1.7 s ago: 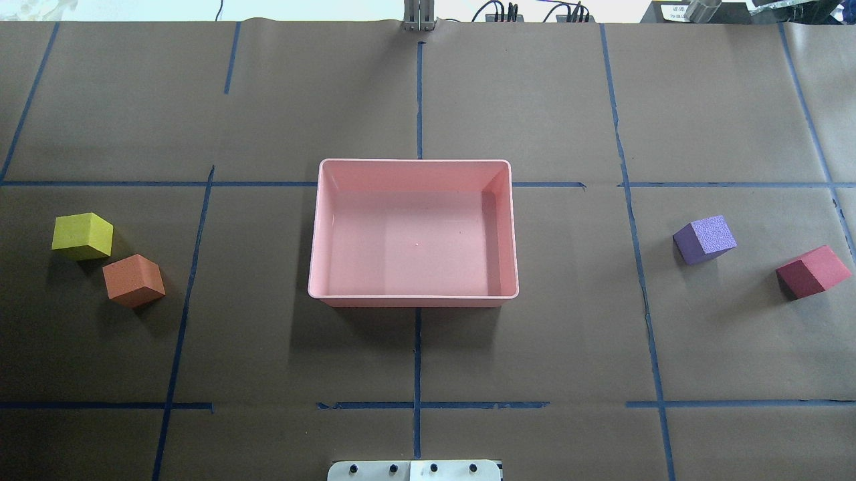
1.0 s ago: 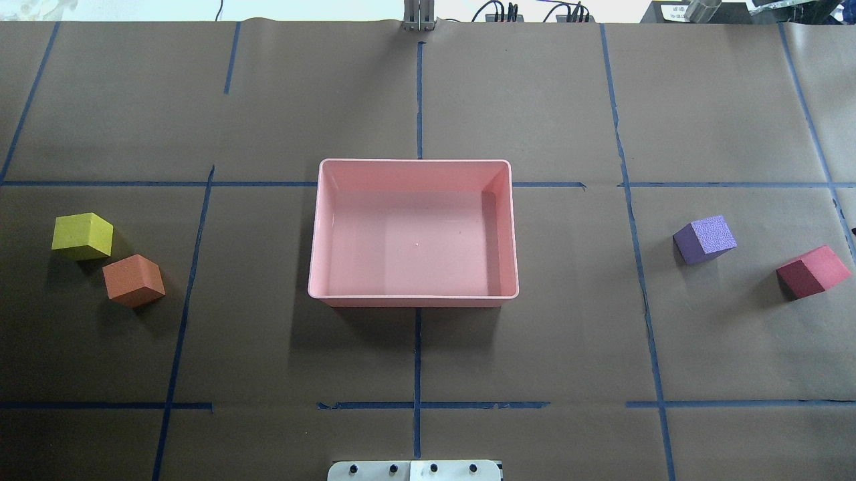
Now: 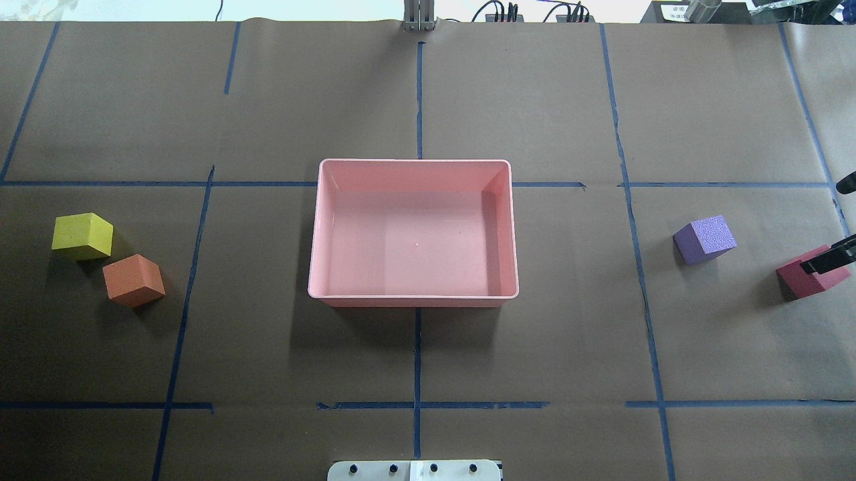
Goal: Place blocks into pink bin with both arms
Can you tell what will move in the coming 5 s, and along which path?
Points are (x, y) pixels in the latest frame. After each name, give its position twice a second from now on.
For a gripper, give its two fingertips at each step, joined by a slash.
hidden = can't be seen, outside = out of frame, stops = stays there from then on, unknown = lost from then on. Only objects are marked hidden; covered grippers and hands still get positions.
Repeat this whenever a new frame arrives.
red block: (813, 271) (815, 270) (799, 258) (723, 228) (596, 223) (489, 237) (469, 249) stops
robot's left gripper: outside outside outside outside outside outside outside outside outside (7, 217)/(58, 214) (37, 225)/(86, 222)
robot's right gripper: (806, 268)/(843, 248) (799, 280)/(832, 261) (790, 272)/(815, 258) (708, 230)/(738, 223) (552, 223)/(588, 224) (458, 232)/(496, 236) (453, 214)/(510, 220) (542, 170)/(597, 166) (677, 148)/(727, 131) (764, 158)/(808, 136) (776, 164)/(820, 142)

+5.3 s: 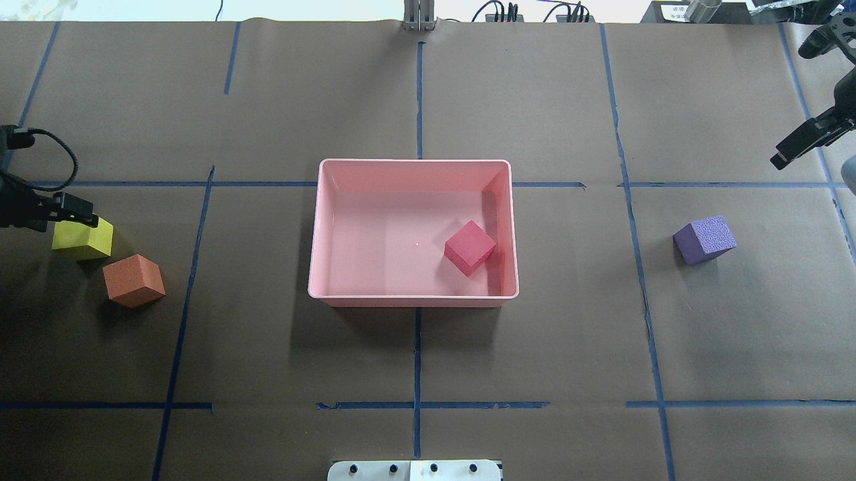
yellow block: (83, 237) (82, 237) (88, 229) (135, 208) (245, 196) (340, 216) (397, 237) (412, 237) stops
purple block: (704, 239) (704, 239) (704, 239) (704, 239) (704, 239) (704, 239) (704, 239) (704, 239) (704, 239) (702, 236) (684, 213)
robot's left gripper: (54, 229)/(102, 225) (60, 241)/(107, 237) (75, 241)/(106, 239) (114, 205)/(144, 204) (226, 173)/(258, 172) (322, 216)/(357, 213) (325, 230)/(379, 225) (325, 230)/(379, 226) (324, 230)/(378, 227) (324, 231)/(378, 227) (295, 231)/(350, 234)
robot's right gripper: (777, 165)/(821, 143) (778, 165)/(822, 144) (779, 166)/(823, 144) (778, 166)/(822, 145) (775, 166)/(820, 144) (767, 169)/(811, 147) (710, 194)/(756, 177) (691, 231)/(738, 219) (688, 252)/(733, 239) (683, 250)/(714, 242) (665, 226)/(696, 219)

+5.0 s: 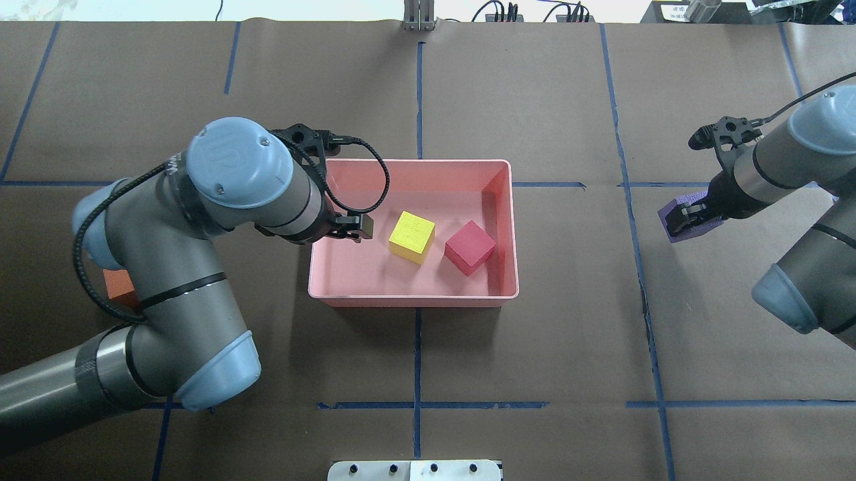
purple block: (690, 216) (629, 181) (580, 192) (489, 252) (445, 276) stops
robot's left gripper: (301, 232)/(356, 234) (201, 204)/(254, 222) (109, 184)/(156, 210) (79, 186)/(123, 214) (79, 192)/(122, 219) (67, 203)/(112, 227) (52, 223)/(105, 232) (85, 258)/(140, 251) (88, 272)/(142, 265) (93, 287)/(146, 280) (101, 291)/(145, 287)
robot's right gripper: (669, 230)/(699, 223) (603, 190)/(638, 188) (515, 217)/(553, 221) (442, 268)/(479, 277) (418, 268)/(474, 283) (431, 247)/(487, 260) (502, 204)/(560, 209) (575, 179)/(633, 176) (592, 179)/(649, 174) (598, 182)/(655, 177) (600, 183)/(658, 178)

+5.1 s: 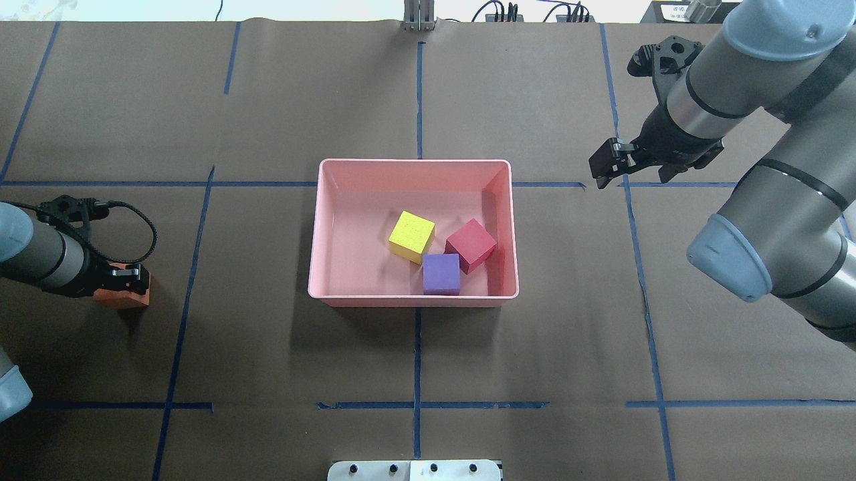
orange block: (122, 285) (157, 272) (232, 241) (312, 236) (353, 254) stops
robot's left gripper: (106, 291)/(145, 287) (143, 279)/(175, 276) (225, 238)/(258, 236) (300, 230)/(338, 226) (291, 229)/(350, 226) (186, 191)/(242, 206) (11, 147)/(60, 173) outside outside outside outside
robot's right gripper: (600, 183)/(658, 178) (604, 185)/(661, 178) (656, 182)/(711, 170) (698, 182)/(751, 167) (705, 182)/(758, 168) (775, 185)/(826, 167) outside outside outside stops

